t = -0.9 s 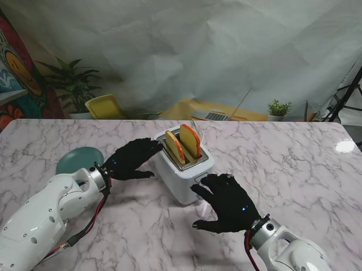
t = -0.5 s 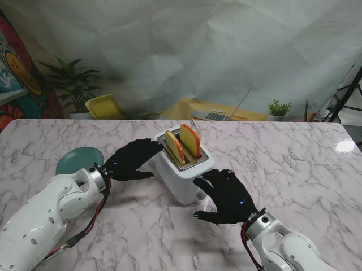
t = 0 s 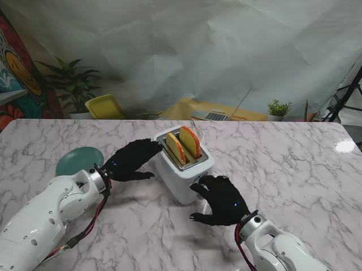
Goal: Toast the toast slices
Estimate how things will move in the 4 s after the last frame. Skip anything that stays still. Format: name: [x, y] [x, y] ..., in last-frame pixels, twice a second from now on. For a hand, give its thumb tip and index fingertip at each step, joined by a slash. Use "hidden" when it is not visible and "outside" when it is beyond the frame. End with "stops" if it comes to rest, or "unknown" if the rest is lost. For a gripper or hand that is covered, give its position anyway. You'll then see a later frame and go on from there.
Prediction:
gray toaster lever: [202, 180] [201, 188] [201, 188] [201, 185] stops
left black-gloved robot hand: [154, 176]/[162, 147] [153, 176]/[161, 147] [153, 176]/[161, 147] [152, 174]/[160, 146] [143, 165]/[145, 134] [133, 176]/[130, 144] [129, 187]/[122, 156] [128, 191]/[121, 162] [128, 193]/[120, 163]
right black-gloved robot hand: [191, 217]/[191, 186] [191, 225]/[192, 196] [192, 226]/[193, 197] [195, 216]/[196, 182] [213, 201]/[218, 164] [221, 197]/[229, 160] [226, 196]/[236, 163] [229, 197]/[240, 165] [230, 198]/[241, 166]

